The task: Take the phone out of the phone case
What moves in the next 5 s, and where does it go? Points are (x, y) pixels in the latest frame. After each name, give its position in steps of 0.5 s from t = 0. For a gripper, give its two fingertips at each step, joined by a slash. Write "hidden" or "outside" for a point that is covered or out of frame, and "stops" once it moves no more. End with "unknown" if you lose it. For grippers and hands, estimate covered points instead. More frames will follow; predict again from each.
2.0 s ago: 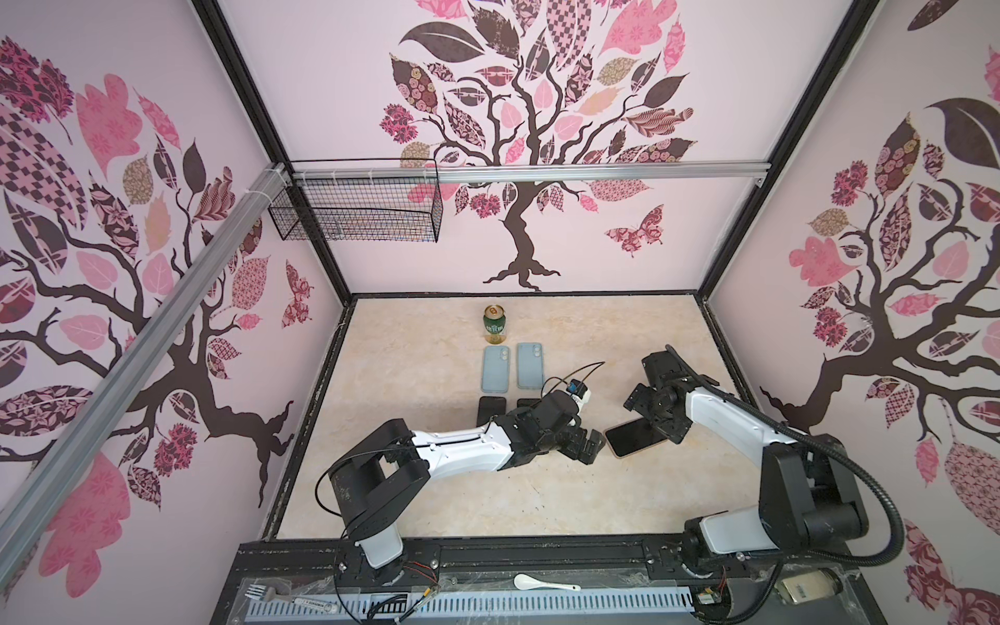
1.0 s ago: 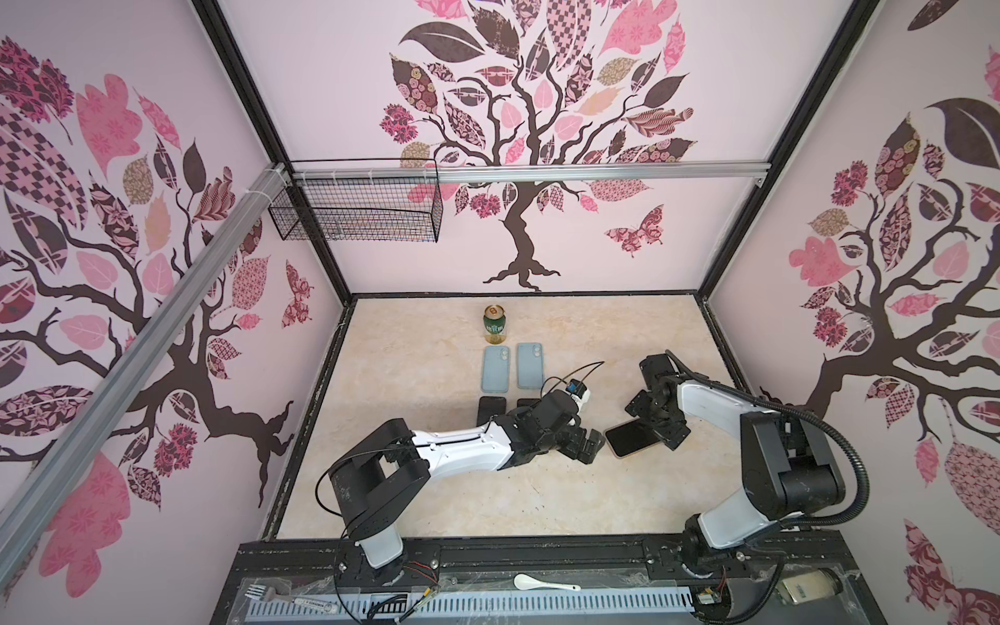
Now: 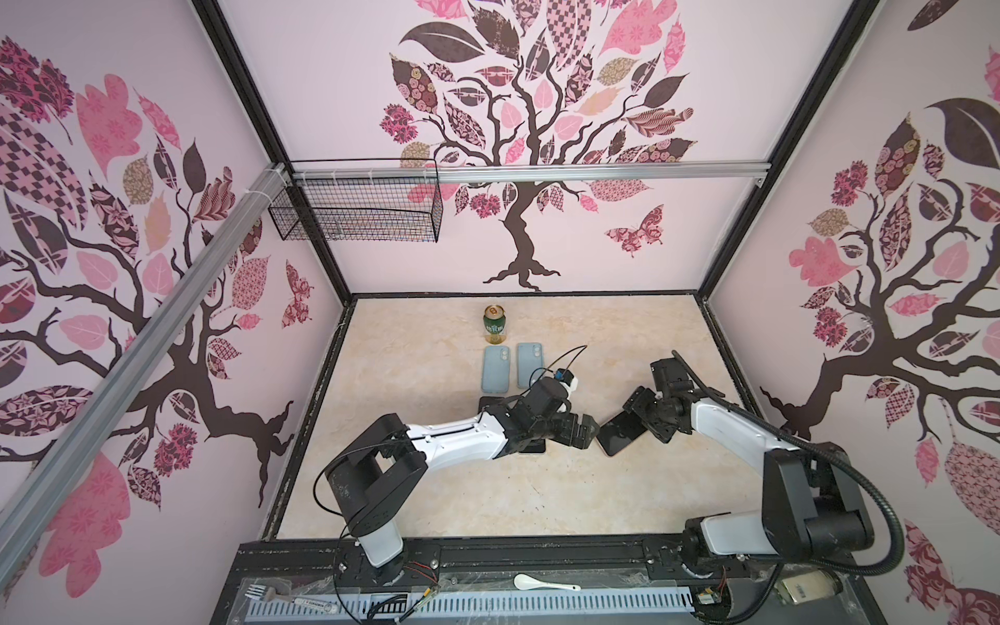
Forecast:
black smartphone: (623, 431) (619, 425) (616, 422) (614, 421) (602, 372) (572, 332) (575, 329) (588, 342) (594, 342) stops
pink phone case: (623, 431) (619, 425) (616, 422) (614, 421) (601, 372) (571, 332) (575, 329) (588, 341) (594, 342) stops
robot's left gripper: (564, 418)/(598, 428) (575, 429)/(607, 437) (590, 435)/(604, 439) (598, 436)/(601, 437) (590, 395)/(593, 397) (555, 361)/(558, 362) (563, 363)/(564, 365) (570, 377)/(571, 380) (567, 369)/(570, 380) (571, 359)/(574, 369) (572, 359)/(573, 362)
robot's right gripper: (626, 406)/(650, 426) (621, 400)/(644, 417) (617, 397)/(639, 412) (616, 396)/(634, 408) (635, 352)/(661, 358) (618, 345)/(617, 331) (604, 349)/(596, 335) (600, 337)/(596, 329) (605, 331)/(604, 329) (622, 323)/(620, 322) (618, 328)/(617, 327)

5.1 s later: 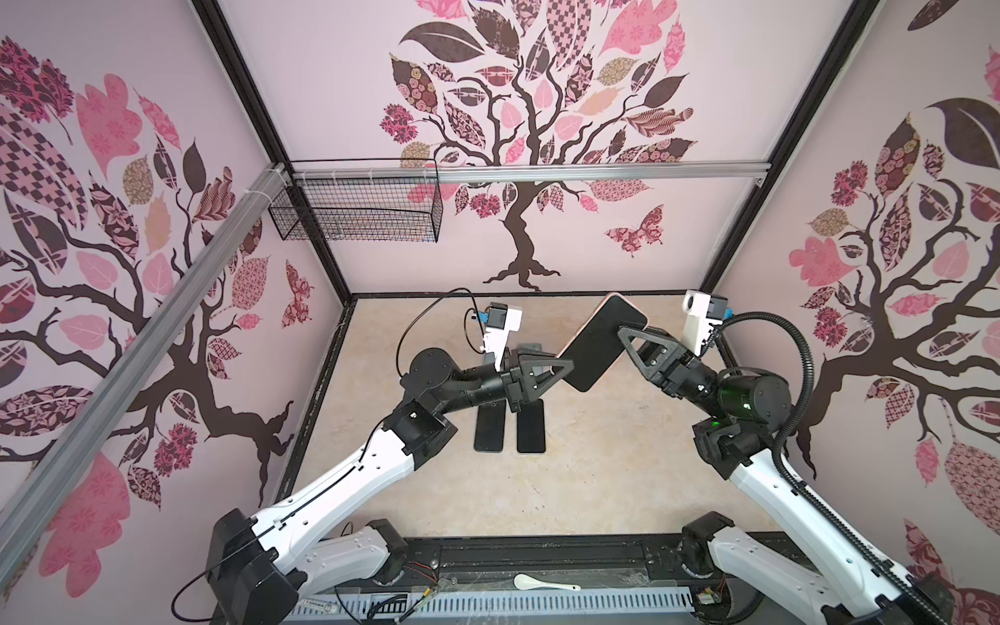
black smartphone: (600, 342) (545, 358) (520, 377) (514, 397) (523, 413) (523, 422) (524, 425) (526, 426) (529, 423) stops
pink phone case: (600, 342) (545, 358) (520, 377) (514, 397) (523, 411) (523, 420) (524, 424) (526, 424) (529, 422) stops
robot's left gripper: (571, 361)/(572, 364) (511, 364)/(514, 365) (494, 380)/(498, 381) (491, 400)/(494, 403) (498, 410)/(500, 414) (499, 416)/(500, 421) (499, 419)/(500, 423) (500, 418)/(501, 423) (509, 404)/(510, 408) (514, 402)/(515, 406) (515, 393)/(516, 398)
robot's right gripper: (620, 331)/(615, 325) (593, 354)/(612, 331) (572, 383)/(586, 360) (561, 410)/(562, 386) (564, 426)/(560, 404) (561, 432)/(558, 418) (560, 438)/(557, 425) (559, 437)/(557, 429) (562, 445)/(561, 439) (565, 444)/(565, 444) (566, 457)/(561, 436)

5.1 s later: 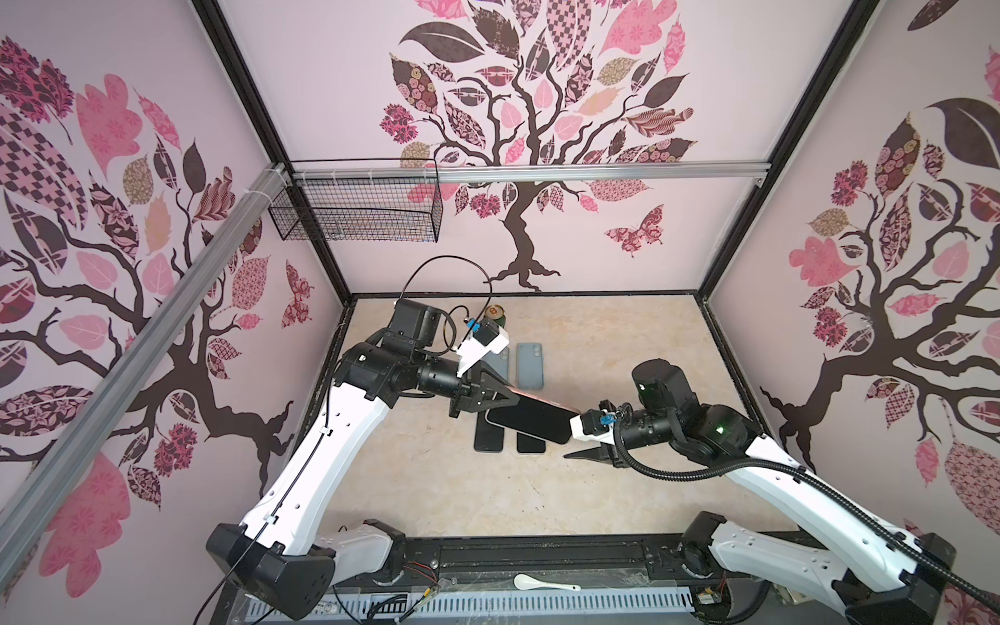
robot's right gripper: (562, 457)/(558, 436) (556, 447)/(554, 434) (558, 450)/(556, 437) (559, 450)/(557, 439) (560, 452)/(558, 442) (560, 452)/(558, 443) (559, 453)/(558, 446) (558, 450)/(557, 444) (559, 442)/(558, 437) (562, 425)/(562, 421) (562, 418)/(563, 415)

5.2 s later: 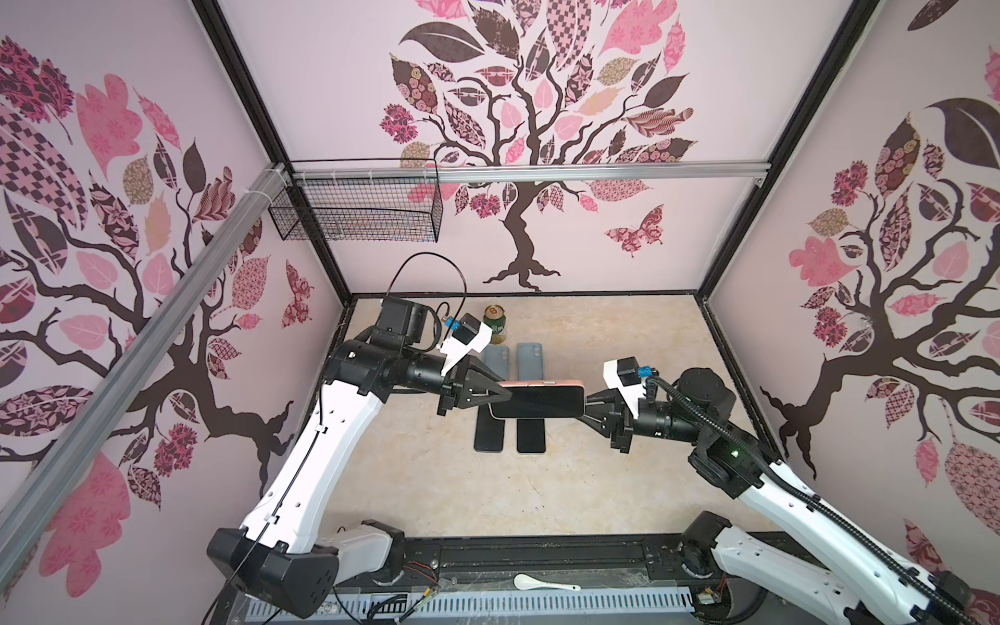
black smartphone: (537, 402) (542, 382) (542, 363) (548, 366) (553, 372) (553, 377) (553, 378) (552, 378) (554, 383) (560, 373) (561, 361)
pink phone case: (537, 398) (542, 379) (541, 360) (546, 362) (551, 369) (553, 373) (552, 375) (550, 375) (552, 379) (558, 368) (558, 355)
robot's left gripper: (510, 391)/(510, 396) (514, 385)/(514, 390) (506, 358)/(507, 363) (515, 369)/(516, 375) (518, 372)/(518, 379) (518, 374)/(518, 380) (517, 376)/(518, 382) (517, 378)/(518, 384) (520, 381)/(519, 387) (522, 376)/(522, 382) (524, 364)/(524, 371)
robot's right gripper: (566, 409)/(566, 405) (584, 389)/(587, 375) (608, 404)/(612, 383) (599, 394)/(604, 374) (598, 396)/(603, 375) (604, 392)/(610, 373) (601, 395)/(606, 375) (598, 395)/(603, 376) (584, 395)/(587, 375) (583, 389)/(583, 369) (584, 356)/(584, 349)

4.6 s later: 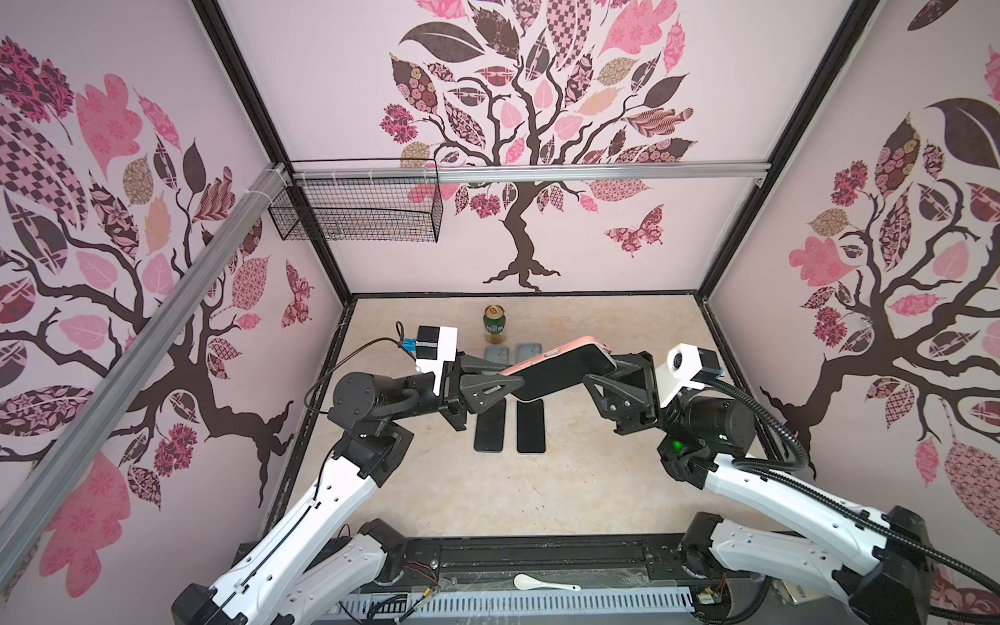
black smartphone: (561, 370) (561, 361) (567, 385) (574, 409) (578, 427) (578, 427) (578, 427) (580, 427) (601, 412) (623, 398) (635, 395)
pink phone case: (559, 366) (558, 355) (562, 378) (566, 402) (569, 419) (569, 419) (569, 419) (570, 419) (567, 391) (564, 363) hidden
robot's left gripper: (523, 372)/(523, 379) (524, 363)/(525, 370) (504, 351)/(521, 380) (520, 365)/(533, 394) (542, 389)/(552, 416) (552, 402)/(561, 422) (556, 406)/(563, 423) (559, 411)/(560, 413) (540, 366)/(541, 367) (558, 329)/(559, 329) (554, 340)/(556, 340)
robot's right gripper: (584, 381)/(584, 362) (584, 354)/(584, 350) (575, 383)/(576, 379) (559, 414)/(559, 410) (552, 427)/(552, 423) (551, 428)/(551, 424) (552, 431)/(552, 428) (555, 431)/(555, 427) (571, 447)/(571, 443) (614, 382)/(617, 380) (644, 377)/(647, 377)

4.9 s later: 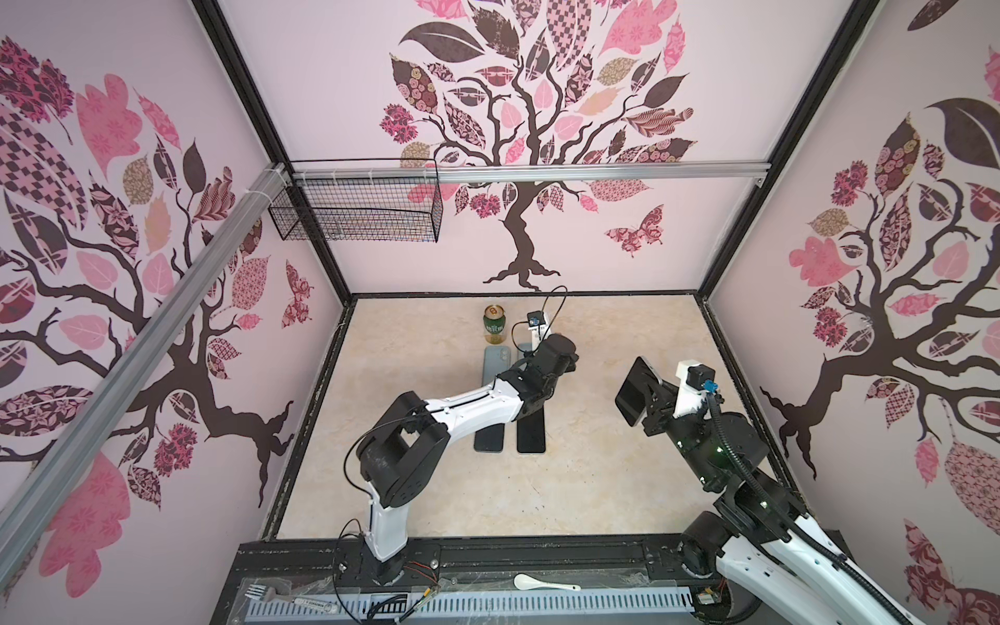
black smartphone: (636, 392) (632, 401) (631, 406) (609, 415) (595, 410) (585, 412) (576, 423) (570, 420) stops
robot's left gripper: (555, 340)/(557, 339) (557, 326)/(558, 325) (553, 344)/(574, 333) (520, 336)/(553, 337) (484, 373)/(516, 386) (486, 382)/(518, 391) (507, 392)/(539, 406) (507, 396)/(539, 409) stops
robot's right gripper: (641, 375)/(644, 375) (639, 384)/(641, 384) (636, 387)/(639, 387) (611, 397)/(614, 395) (582, 382)/(584, 382) (586, 392)/(589, 392) (576, 401)/(577, 402) (568, 400)/(570, 401) (564, 402)/(566, 403) (567, 404)/(569, 405) (570, 404)/(576, 406)

